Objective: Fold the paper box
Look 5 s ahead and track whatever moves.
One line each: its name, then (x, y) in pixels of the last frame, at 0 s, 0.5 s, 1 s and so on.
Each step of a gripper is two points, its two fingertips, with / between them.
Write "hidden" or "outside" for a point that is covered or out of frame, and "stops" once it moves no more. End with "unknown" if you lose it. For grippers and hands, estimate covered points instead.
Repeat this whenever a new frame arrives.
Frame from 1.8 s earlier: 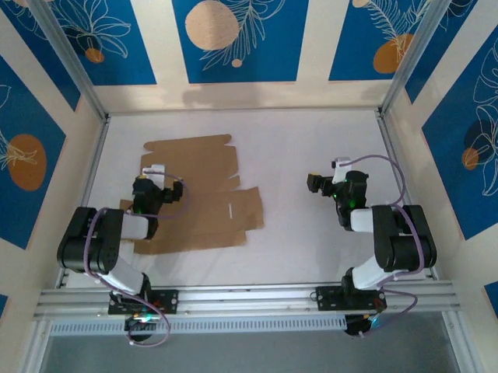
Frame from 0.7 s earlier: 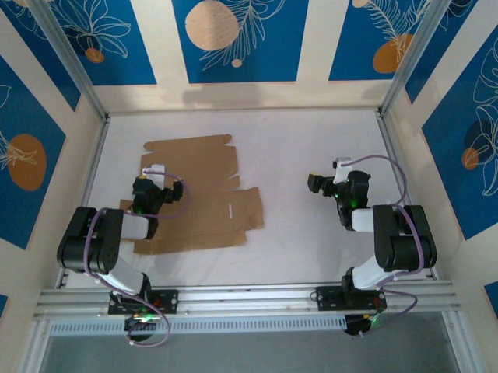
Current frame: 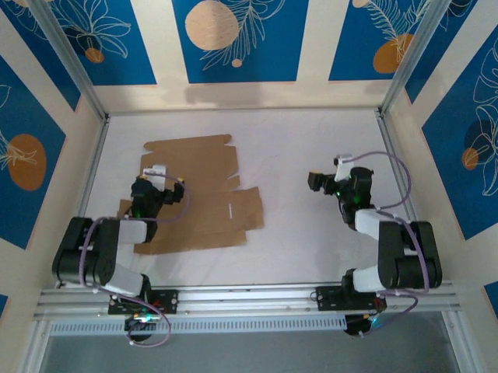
brown cardboard box blank: (191, 197) (191, 197) (191, 197) (191, 197) (197, 192) (210, 180) (222, 169) (222, 170) (226, 167) (236, 149) (244, 146)
robot's left gripper: (152, 175)/(178, 179) (184, 153)/(213, 166) (167, 197)/(195, 194) (176, 222)/(200, 216) (174, 228)/(197, 220) (173, 228)/(194, 215) (183, 223)/(195, 204) (184, 209)/(189, 194) (191, 187)/(191, 186) (201, 132)/(201, 132) (215, 127)/(216, 127)
robot's right gripper: (312, 172)/(336, 170) (263, 150)/(289, 140) (274, 175)/(298, 179) (248, 190)/(263, 192) (250, 195)/(258, 197) (262, 192)/(262, 192) (270, 200)/(270, 200) (267, 203)/(267, 204) (268, 199)/(269, 203) (280, 177)/(296, 186) (269, 137)/(289, 125)

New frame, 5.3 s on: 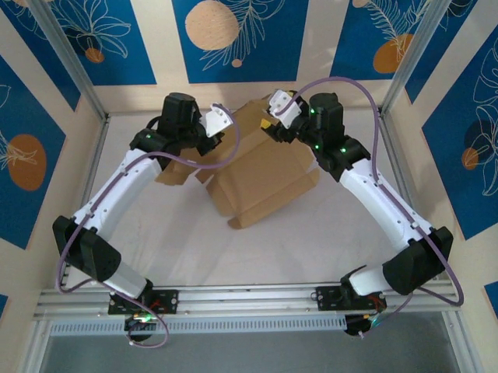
brown cardboard box blank: (246, 159) (232, 172) (229, 177) (226, 186) (228, 194) (231, 199) (232, 206) (235, 205) (239, 204) (245, 202) (244, 201)
robot's left gripper: (222, 129)/(223, 129) (233, 138)/(233, 138) (234, 144)/(234, 144) (227, 137)/(227, 150) (222, 149)/(222, 149) (222, 154)/(222, 154) (227, 167)/(227, 167) (228, 163)/(228, 163) (234, 164)/(234, 164) (239, 159)/(239, 159) (238, 160)/(238, 160)
robot's right gripper: (265, 120)/(281, 99) (265, 145)/(276, 123) (264, 145)/(267, 135) (267, 148)/(267, 147) (267, 152)/(267, 151) (264, 155)/(272, 137) (286, 142)/(298, 141) (290, 155)/(301, 162) (286, 154)/(294, 165) (288, 151)/(298, 162) (280, 142)/(292, 148)

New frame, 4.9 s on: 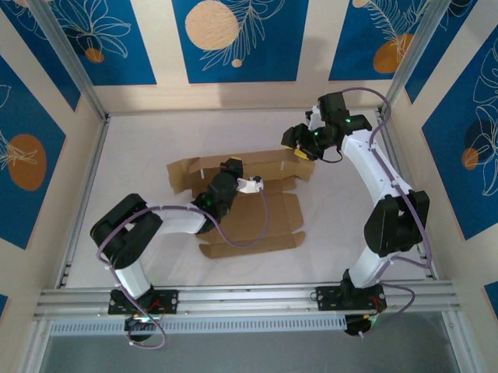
brown cardboard box blank: (244, 200) (244, 201) (245, 203) (245, 203) (245, 203) (243, 202) (238, 200) (231, 199) stops
robot's left gripper: (238, 159)/(238, 159) (239, 160)/(239, 161) (244, 160)/(244, 174) (229, 152)/(244, 163) (227, 176)/(237, 166) (222, 172)/(225, 163) (220, 164)/(220, 164) (205, 162)/(205, 162) (209, 164)/(209, 164) stops
robot's right gripper: (282, 145)/(295, 152) (278, 151)/(291, 155) (280, 155)/(290, 157) (281, 157)/(291, 160) (280, 156)/(289, 160) (279, 156)/(289, 160) (278, 157)/(289, 162) (279, 168)/(292, 175) (269, 160)/(281, 165) (268, 163)/(275, 170) (266, 161)/(269, 166)

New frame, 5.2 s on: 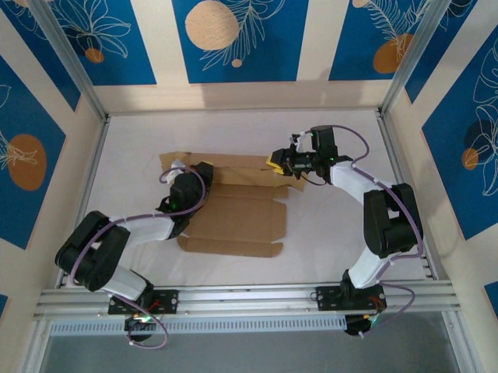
brown cardboard box blank: (231, 200) (230, 200) (229, 196) (227, 186) (226, 187) (224, 193) (223, 199) stops
robot's left gripper: (210, 164)/(210, 164) (209, 164)/(209, 163) (207, 162)/(207, 162) (205, 162)/(205, 162) (203, 158)/(203, 158) (200, 155)/(200, 155) (198, 165)/(198, 165) stops
robot's right gripper: (266, 161)/(268, 164) (265, 157)/(267, 163) (262, 152)/(262, 157) (261, 155)/(261, 156) (265, 144)/(272, 153) (277, 160)/(285, 164) (275, 182)/(283, 184) (280, 171)/(289, 174) (269, 177)/(278, 183) (262, 174)/(268, 178) (253, 176)/(259, 180)

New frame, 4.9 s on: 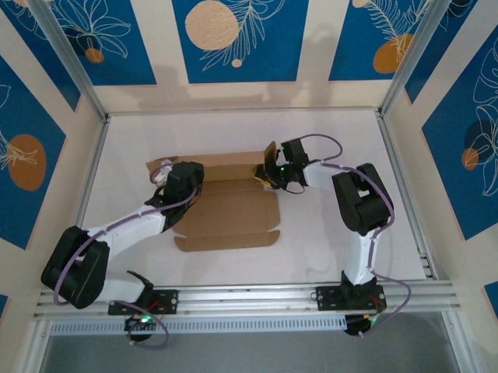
brown cardboard box blank: (223, 198) (223, 197) (222, 198) (221, 199) (221, 199) (221, 199) (219, 201) (215, 203) (212, 206) (210, 202) (207, 194)
robot's left gripper: (199, 165)/(199, 165) (200, 165)/(200, 165) (200, 165)/(200, 165) (198, 165)/(198, 165) (197, 165)/(197, 165) (197, 166)/(197, 166) (197, 165)/(197, 165) (195, 165)/(195, 165) (189, 165)/(189, 165) (184, 159)/(184, 159) (181, 156)/(181, 156)
robot's right gripper: (255, 177)/(261, 181) (251, 179)/(258, 182) (251, 180)/(259, 183) (255, 182)/(268, 185) (283, 152)/(297, 149) (279, 159)/(289, 151) (274, 160)/(275, 159) (282, 166)/(283, 165) (277, 172)/(277, 172) (270, 164)/(270, 165) (261, 145)/(262, 146)

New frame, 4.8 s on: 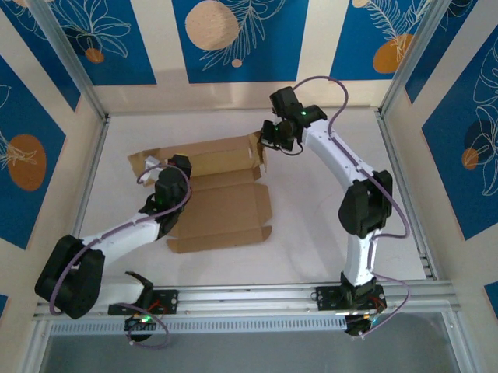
brown cardboard box blank: (209, 191) (202, 197) (202, 203) (202, 205) (201, 207) (200, 207) (199, 207) (200, 207) stops
robot's left gripper: (181, 155)/(181, 155) (182, 164)/(182, 164) (182, 167)/(182, 167) (180, 171)/(180, 171) (179, 173)/(179, 173) (178, 173)/(178, 173) (178, 174)/(178, 174) (179, 175)/(179, 175) stops
robot's right gripper: (265, 143)/(266, 144) (260, 154)/(261, 154) (264, 162)/(265, 162) (263, 178)/(269, 177) (259, 180)/(269, 174) (261, 166)/(271, 156) (257, 173)/(266, 160) (250, 172)/(253, 166) (249, 166)/(255, 164) (264, 159)/(273, 157) (273, 177)/(278, 168)

